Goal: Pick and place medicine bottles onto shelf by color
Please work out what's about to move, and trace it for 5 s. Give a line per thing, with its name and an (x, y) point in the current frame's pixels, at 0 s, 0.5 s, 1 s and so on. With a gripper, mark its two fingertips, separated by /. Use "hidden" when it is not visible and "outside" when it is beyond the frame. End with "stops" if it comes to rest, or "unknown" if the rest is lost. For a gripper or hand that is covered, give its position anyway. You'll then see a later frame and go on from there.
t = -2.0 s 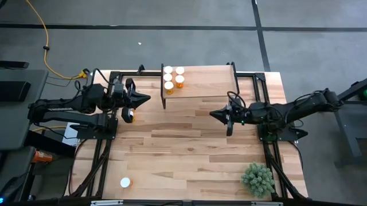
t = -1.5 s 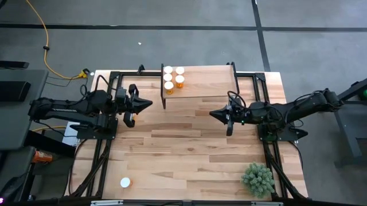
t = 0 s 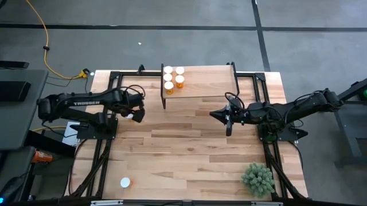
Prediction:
orange pill bottle with white cap: (130, 116) (130, 116) (131, 116) (134, 113) (142, 110) (157, 107) hidden hidden hidden hidden hidden
robot's left gripper: (125, 113)/(136, 117) (126, 114)/(137, 116) (128, 115)/(136, 117) (132, 115)/(138, 117) (142, 112)/(148, 114) (161, 102)/(165, 107) (180, 91)/(184, 98) (177, 85)/(181, 92) stops

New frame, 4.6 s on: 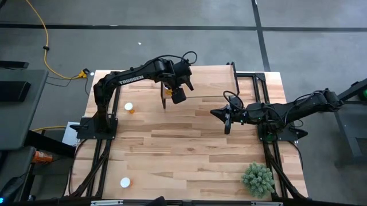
robot's left gripper: (177, 85)/(180, 92) (177, 84)/(180, 92) (177, 83)/(180, 91) (178, 82)/(181, 90) (177, 79)/(180, 87) (177, 80)/(180, 88) (177, 80)/(180, 87) (175, 81)/(179, 90) (176, 80)/(180, 90) (173, 74)/(178, 84) (179, 72)/(185, 82)

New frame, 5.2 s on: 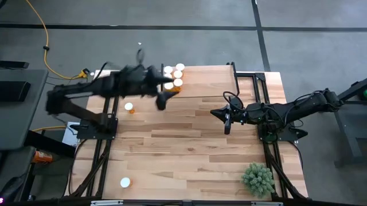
orange pill bottle with white cap: (130, 108) (130, 108) (130, 108) (130, 108) (130, 108) (130, 108) (130, 108) (130, 108) (130, 109) (132, 106) (144, 117)
robot's left gripper: (174, 79)/(179, 90) (146, 96)/(148, 105) (145, 100)/(147, 111) (128, 97)/(137, 101) (124, 102)/(133, 105) (123, 105)/(133, 108) (125, 106)/(134, 108) (126, 106)/(133, 108) (127, 107)/(134, 110) (135, 106)/(141, 109) (143, 115)/(147, 119)

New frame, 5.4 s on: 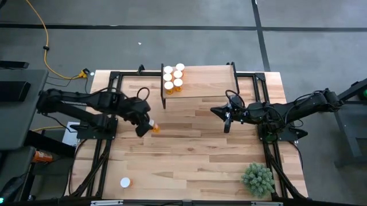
orange pill bottle with white cap: (154, 126) (170, 121) (191, 101) (197, 87) (195, 81) (194, 74) (193, 72) stops
robot's left gripper: (150, 122)/(153, 128) (163, 120)/(165, 127) (192, 91)/(195, 99) (195, 83)/(198, 90) (195, 78)/(199, 85) (194, 71)/(198, 77) (191, 69)/(196, 74) (189, 66)/(195, 71) (188, 65)/(195, 71) (190, 64)/(197, 71) (190, 55)/(197, 63)
robot's right gripper: (210, 109)/(210, 109) (210, 109)/(210, 109) (212, 96)/(212, 96) (206, 88)/(206, 88) (202, 82)/(202, 82) (201, 83)/(201, 83) (212, 80)/(212, 80) stops

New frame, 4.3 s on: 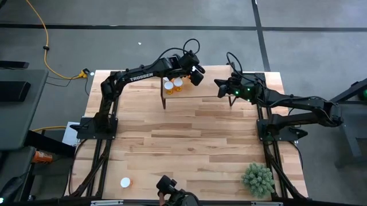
robot's left gripper: (188, 66)/(195, 72) (191, 57)/(199, 64) (196, 66)/(201, 75) (169, 85)/(170, 94) (148, 100)/(147, 108) (148, 100)/(147, 109) (148, 100)/(148, 109) (148, 100)/(148, 110) (148, 100)/(148, 109) (152, 107)/(150, 121) (140, 145)/(136, 159)
robot's right gripper: (214, 80)/(214, 80) (214, 81)/(214, 81) (213, 82)/(213, 82) (210, 87)/(210, 87) (205, 101)/(205, 101) (206, 108)/(206, 108) (207, 108)/(207, 108) (207, 111)/(207, 111) (207, 114)/(207, 114) (211, 113)/(211, 113) (211, 113)/(211, 113)

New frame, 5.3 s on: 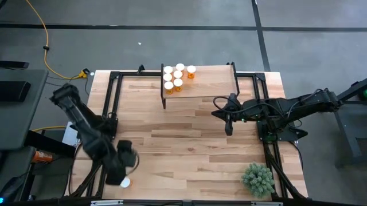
orange pill bottle with white cap: (126, 183) (126, 183) hidden hidden hidden hidden (157, 133) (186, 100) (188, 92) (189, 85) (191, 81)
robot's left gripper: (131, 160)/(127, 175) (128, 172)/(125, 187) (128, 176)/(125, 191) (129, 176)/(126, 190) (129, 178)/(127, 187) (130, 170)/(128, 179) (155, 128)/(155, 137) (189, 90)/(190, 99) (192, 82)/(193, 91) (195, 77)/(197, 86) (192, 77)/(196, 84)
robot's right gripper: (211, 113)/(211, 113) (212, 114)/(212, 114) (213, 114)/(213, 114) (213, 114)/(213, 114) (213, 114)/(213, 114) (213, 114)/(213, 114) (212, 114)/(212, 114) (207, 102)/(207, 102) (199, 85)/(199, 85) (197, 84)/(197, 84) (211, 82)/(211, 82)

